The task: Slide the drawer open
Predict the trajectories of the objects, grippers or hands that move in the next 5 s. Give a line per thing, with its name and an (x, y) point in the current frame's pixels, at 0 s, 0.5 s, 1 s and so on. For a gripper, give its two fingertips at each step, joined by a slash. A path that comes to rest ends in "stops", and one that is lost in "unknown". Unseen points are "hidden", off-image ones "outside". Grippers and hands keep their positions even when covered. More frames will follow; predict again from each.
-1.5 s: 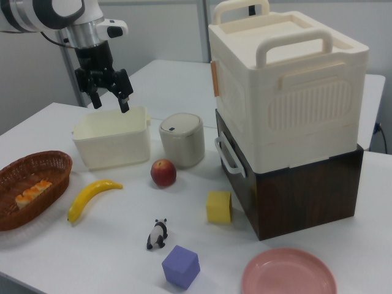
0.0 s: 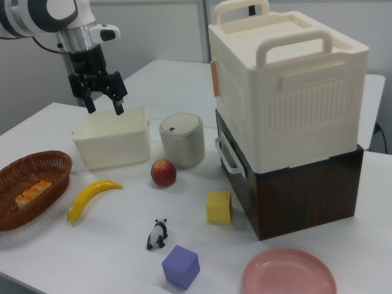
gripper: (120, 114)/(95, 113) (120, 115)/(95, 113) (134, 114)/(102, 119) (162, 125)/(128, 135) (183, 138)/(152, 150) (197, 138)/(166, 152) (210, 135)/(181, 149) (216, 143)/(187, 157) (220, 146)/(191, 160) (224, 149)/(195, 163) (227, 152)/(198, 166)

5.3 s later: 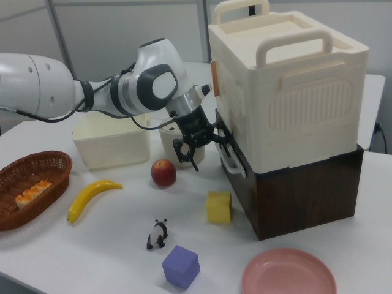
wooden drawer with white handle: (258, 159) (258, 159) (258, 159) (258, 159) (255, 160) (251, 161) (245, 162) (239, 163) (234, 163) (228, 164) (223, 165)
gripper: (229, 156)/(200, 170) (228, 160)/(204, 171) (228, 160)/(204, 171) (228, 160)/(204, 171) (226, 161)/(202, 172) (220, 161)/(196, 172) (212, 158)/(188, 170) (206, 158)/(183, 169) (203, 159)/(180, 170) (191, 156)/(167, 167) (189, 156)/(166, 167)

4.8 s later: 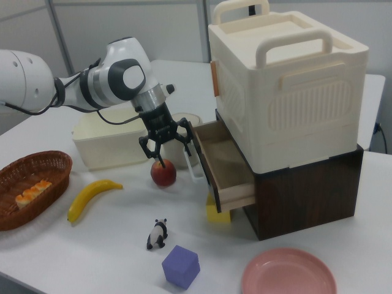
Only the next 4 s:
wooden drawer with white handle: (225, 165) (221, 165) (217, 165) (212, 165) (207, 165) stops
dark brown wooden cabinet: (288, 171) (287, 172) (286, 172) (282, 172) (279, 173) stops
large cream box with two handles: (285, 91) (284, 91) (283, 91) (280, 91) (277, 92) stops
gripper: (190, 156)/(167, 167) (189, 157)/(165, 168) (183, 157)/(159, 168) (173, 155)/(149, 166) (171, 151)/(144, 163) (168, 134)/(140, 146) (148, 119)/(120, 124) (148, 120)/(125, 116) (147, 119)/(125, 112)

